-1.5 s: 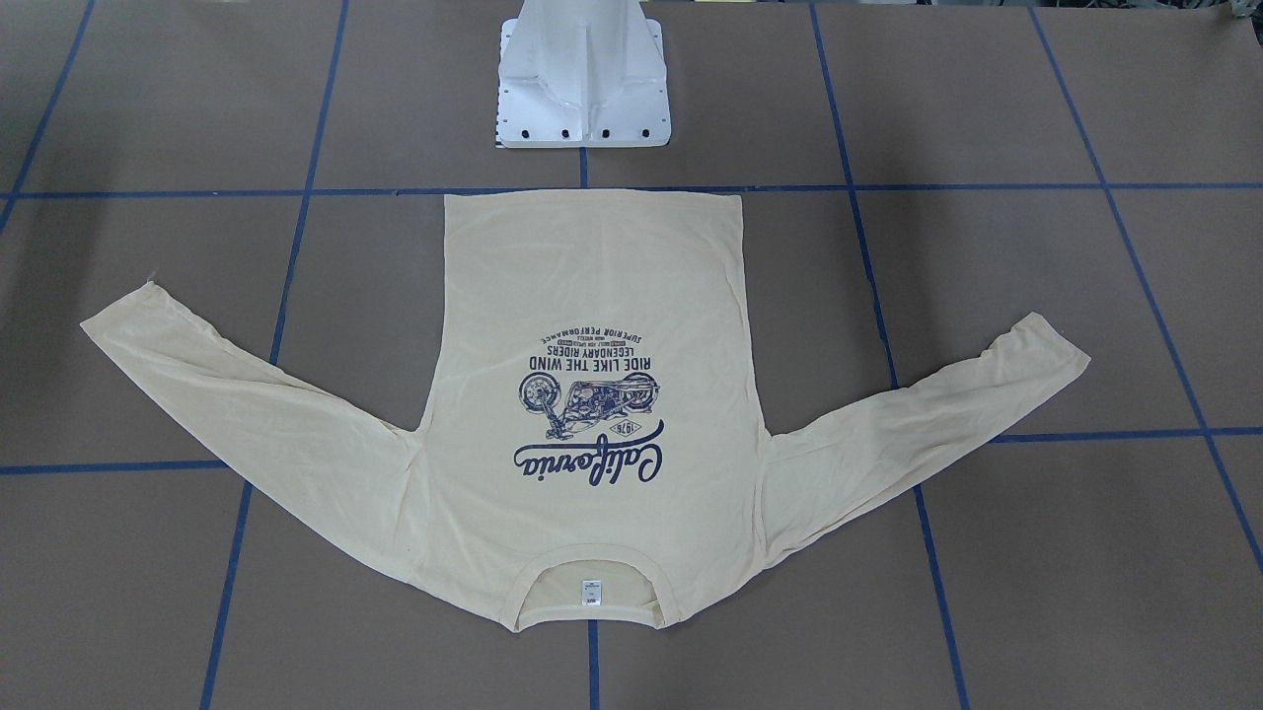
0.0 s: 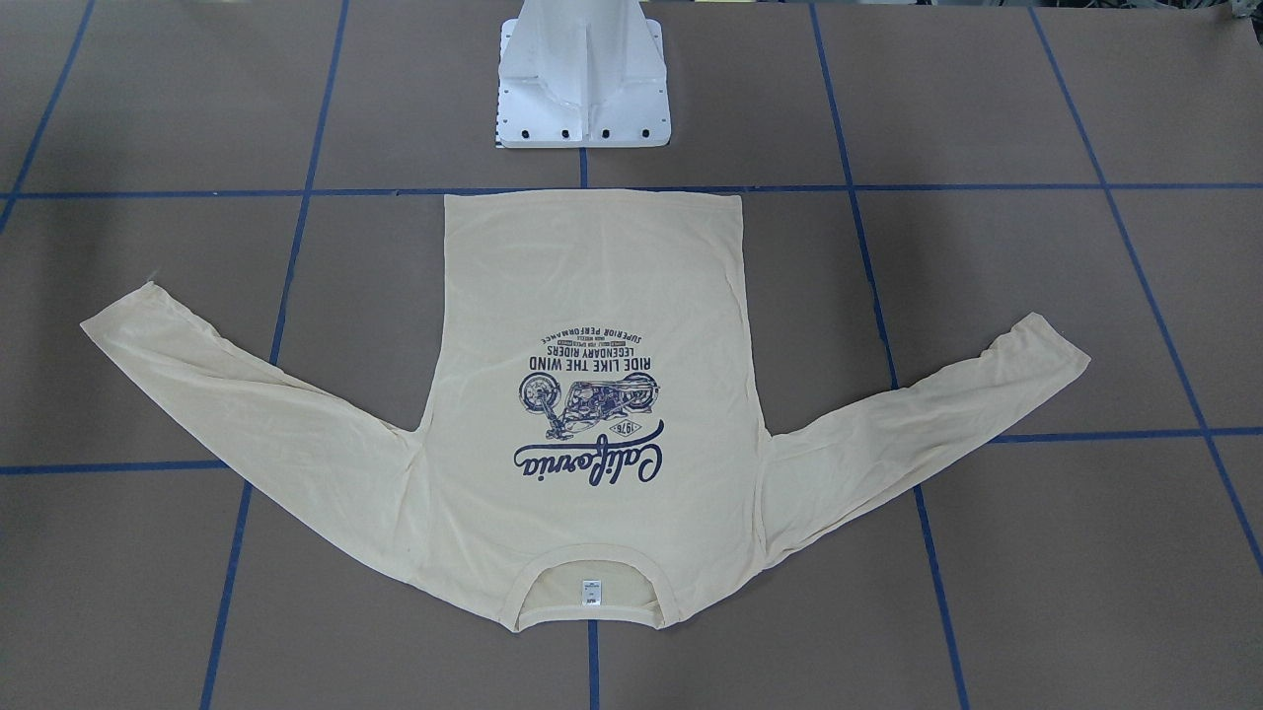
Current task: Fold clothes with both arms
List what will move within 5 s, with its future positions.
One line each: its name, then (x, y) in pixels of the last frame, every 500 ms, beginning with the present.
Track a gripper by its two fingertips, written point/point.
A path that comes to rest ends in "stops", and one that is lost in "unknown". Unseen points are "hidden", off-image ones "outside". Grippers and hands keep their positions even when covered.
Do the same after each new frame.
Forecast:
cream long-sleeve shirt: (584, 420) (584, 420) (584, 420) (584, 420) (584, 420) (585, 420) (585, 420) (589, 421) (600, 424) (611, 424) (631, 421)
robot's right gripper: outside outside (105, 305)/(36, 310) (114, 331)/(60, 333) (111, 337)/(66, 337) (115, 336)/(79, 336) (112, 331)/(109, 331) (125, 334)/(124, 334) (232, 401)/(232, 401) (456, 411)/(455, 411) (685, 395)/(684, 395)

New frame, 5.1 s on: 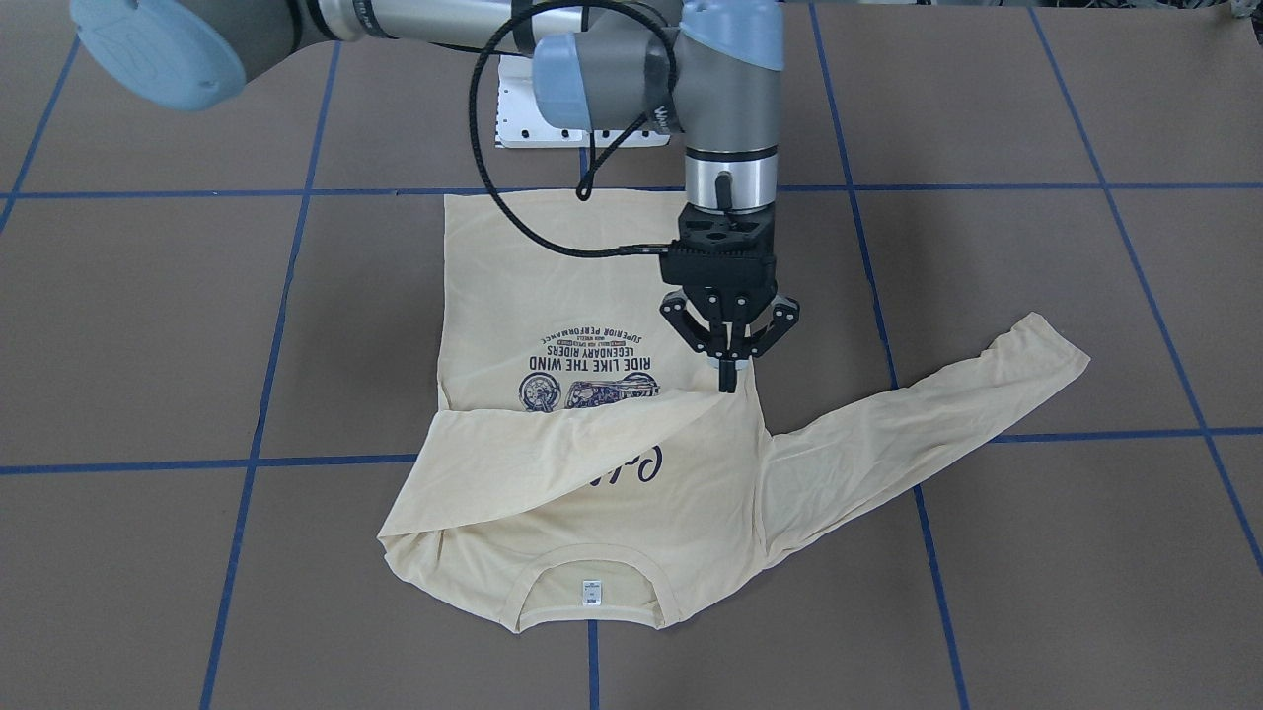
robot's left gripper: outside outside outside outside/(1261, 288) (1241, 320)/(1159, 283) (1155, 333)/(1079, 304) (1080, 324)/(1015, 297) (1061, 319)/(1010, 298) (1057, 327)/(1009, 307) (1050, 336)/(1011, 321) (1039, 325)/(1038, 325)
robot's right gripper: (726, 390)/(725, 390) (793, 389)/(790, 388) (852, 394)/(776, 382) (711, 410)/(617, 398) (418, 376)/(323, 379) (159, 311)/(60, 326) (63, 279)/outside stops

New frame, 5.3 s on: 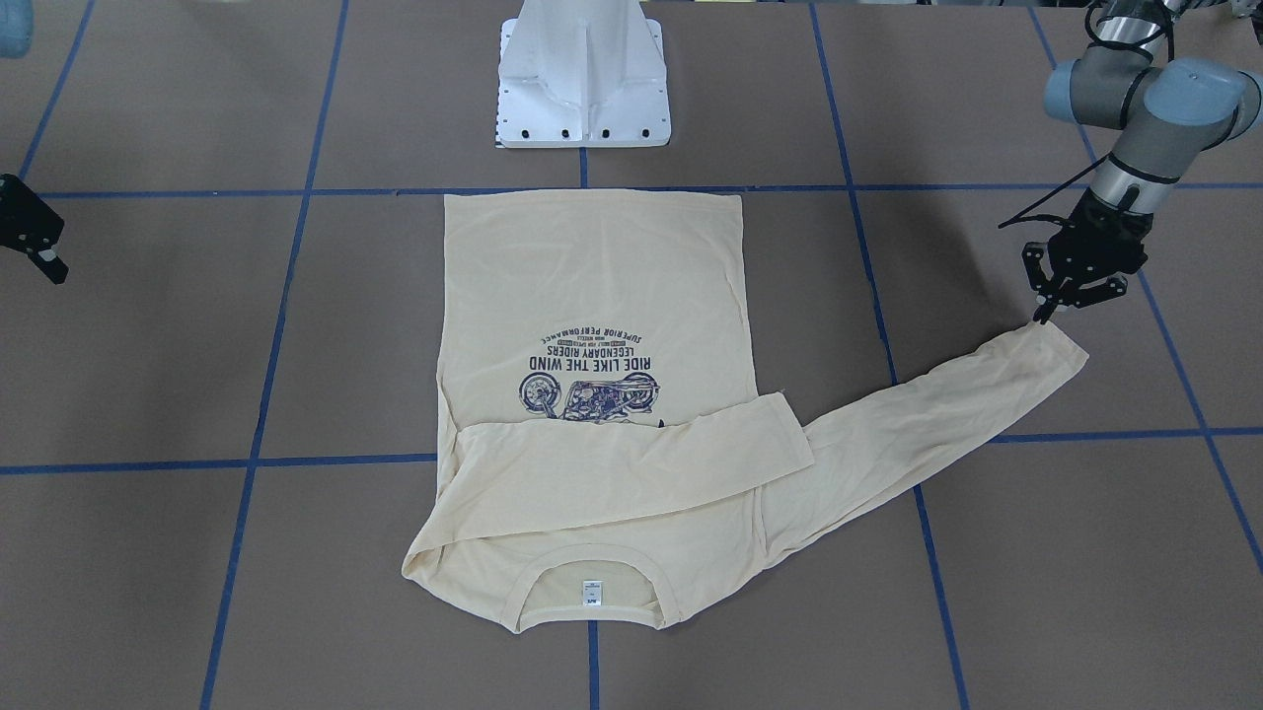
cream long-sleeve shirt: (641, 416) (630, 418) (619, 420) (612, 417) (604, 414) stops
robot's left gripper: (1037, 323)/(1037, 323) (985, 381)/(984, 381) (850, 440)/(850, 440) (663, 404)/(662, 404) (485, 404)/(484, 404) (435, 399)/(371, 391) (531, 383)/(455, 361) (723, 303)/(652, 279) (803, 231)/(735, 212) (777, 189)/(722, 178) (751, 196)/(723, 192)
robot's right gripper: (61, 280)/outside (61, 280)/outside (61, 280)/outside (62, 280)/outside (62, 280)/outside (63, 281)/outside (112, 291)/(21, 306) (288, 259)/(208, 267) (419, 180)/(351, 183) (437, 151)/(371, 151) (439, 150)/(373, 150)

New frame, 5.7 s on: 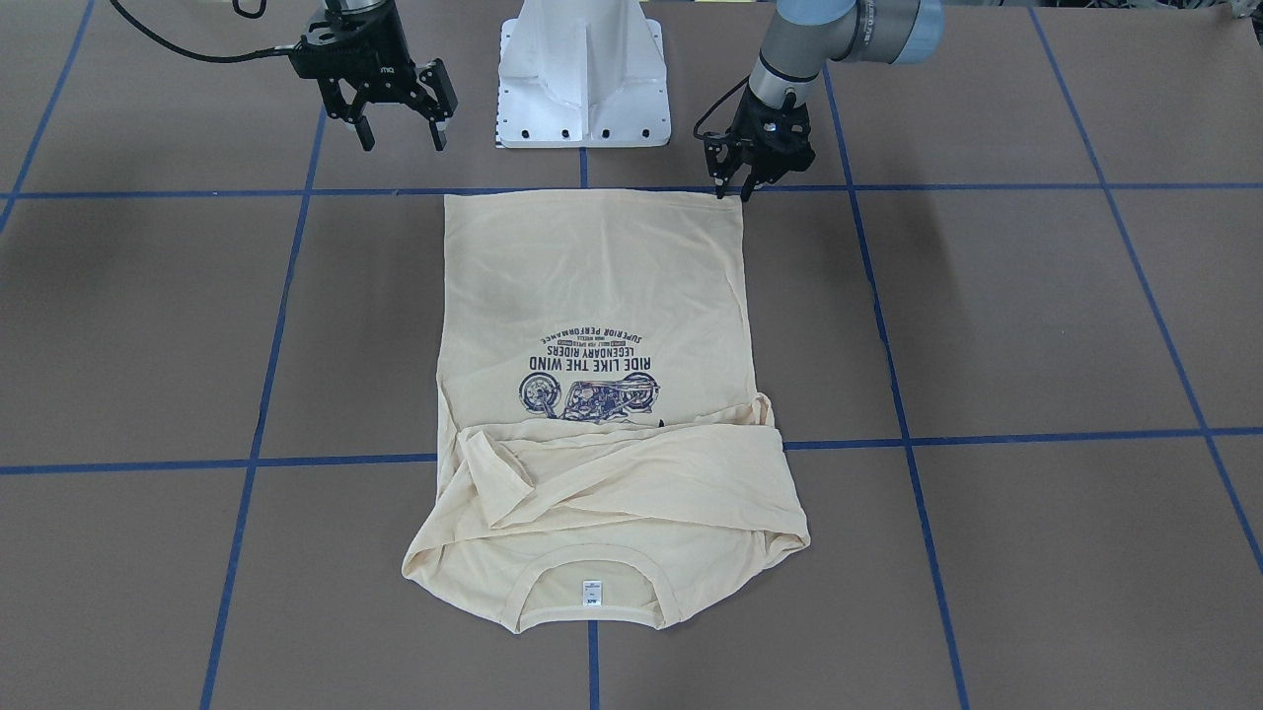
robot's left gripper: (741, 200)/(718, 197) (741, 203)/(722, 201) (730, 202)/(730, 202) (728, 201)/(727, 201) (726, 199)/(726, 199) (726, 198)/(725, 198) (726, 198)/(725, 198) (726, 198)/(725, 198) (726, 197)/(725, 196) (724, 193)/(723, 193) (718, 127)/(717, 127)
robot's right gripper: (440, 150)/(374, 150) (440, 151)/(374, 151) (441, 152)/(375, 152) (457, 167)/(393, 165) (469, 188)/(420, 184) (462, 195)/(432, 192) (457, 199)/(440, 197) (454, 205)/(436, 203) (465, 207)/(447, 205) (461, 207)/(459, 207) (456, 165)/(455, 165)

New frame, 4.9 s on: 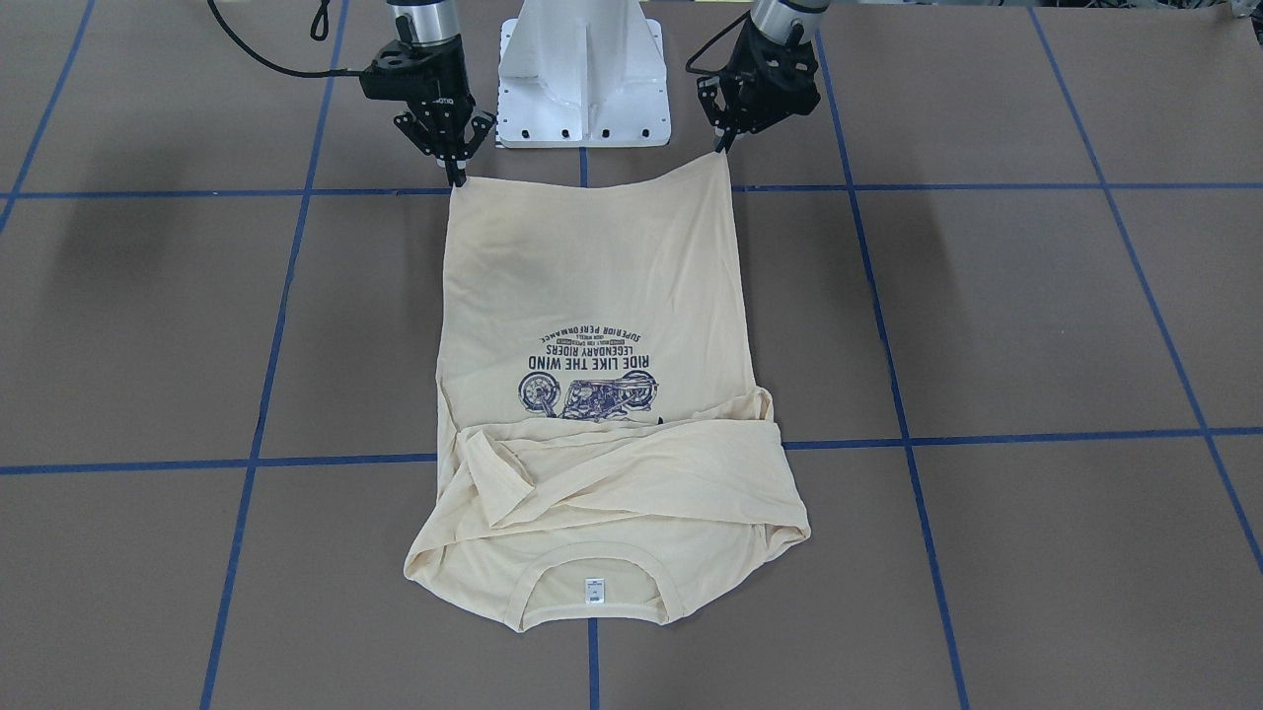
cream long-sleeve shirt: (600, 404) (602, 374) (604, 345) (606, 329) (606, 348) stops
robot's left gripper: (719, 153)/(719, 152) (723, 35)/(722, 35) (722, 71)/(721, 71) (751, 221)/(750, 220) (784, 276)/(783, 276) (776, 343)/(775, 343) (777, 377)/(777, 377) (786, 385)/(784, 385) (824, 363)/(759, 353) (797, 286)/(732, 274) (754, 254)/(700, 244)
robot's right gripper: (459, 185)/(458, 185) (429, 53)/(428, 53) (434, 74)/(433, 74) (465, 223)/(464, 223) (433, 328)/(432, 328) (446, 386)/(444, 386) (456, 414)/(454, 414) (458, 431)/(454, 430) (458, 433)/(394, 425) (427, 399)/(350, 395) (427, 395)/(350, 391)

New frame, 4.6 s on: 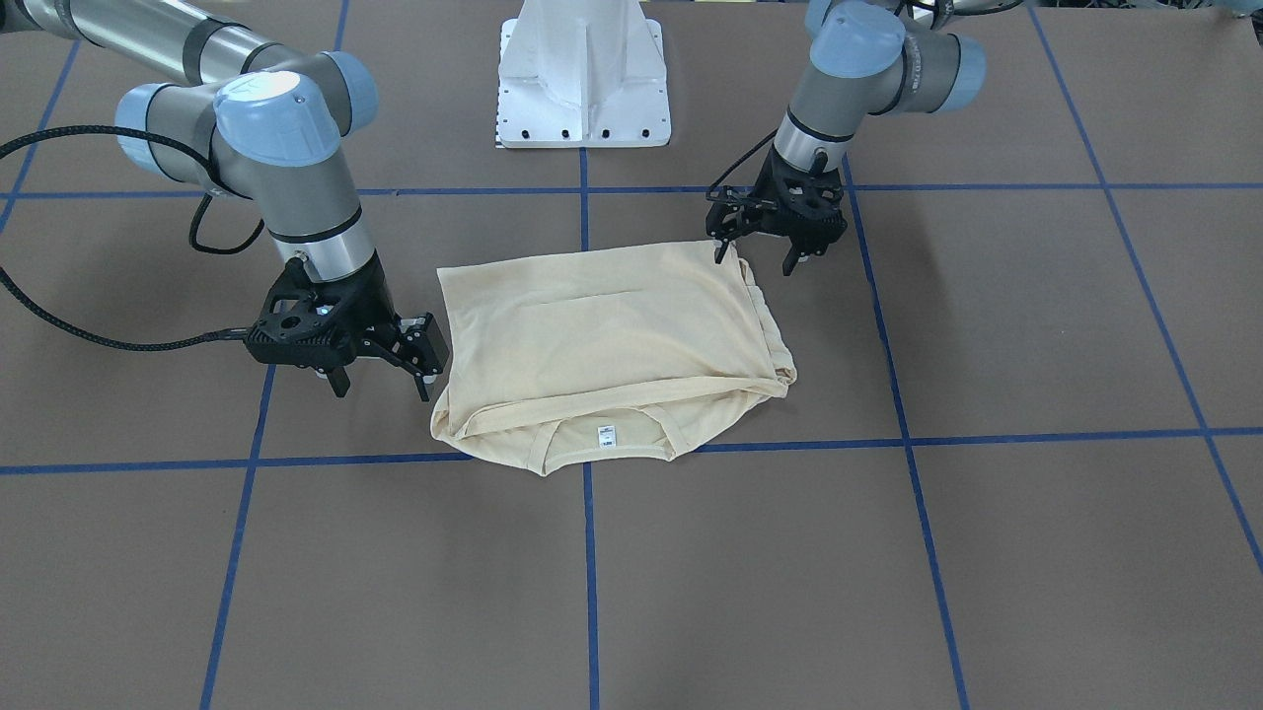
cream long-sleeve shirt: (608, 353) (608, 353) (608, 353) (619, 364) (658, 402) (697, 440) (724, 467) (736, 479) stops
robot's left gripper: (784, 275)/(721, 263) (749, 254)/(701, 245) (742, 252)/(705, 245) (727, 254)/(726, 254) (788, 324)/(787, 323) (864, 505)/(863, 505) (911, 580)/(896, 577) (955, 538)/(879, 514) (961, 535)/(878, 509) stops
robot's right gripper: (426, 397)/(349, 393) (427, 395)/(350, 391) (427, 394)/(350, 391) (429, 393)/(352, 390) (432, 391)/(355, 388) (440, 386)/(364, 383) (484, 376)/(410, 373) (602, 401)/(535, 388) (624, 399)/(580, 390) stops

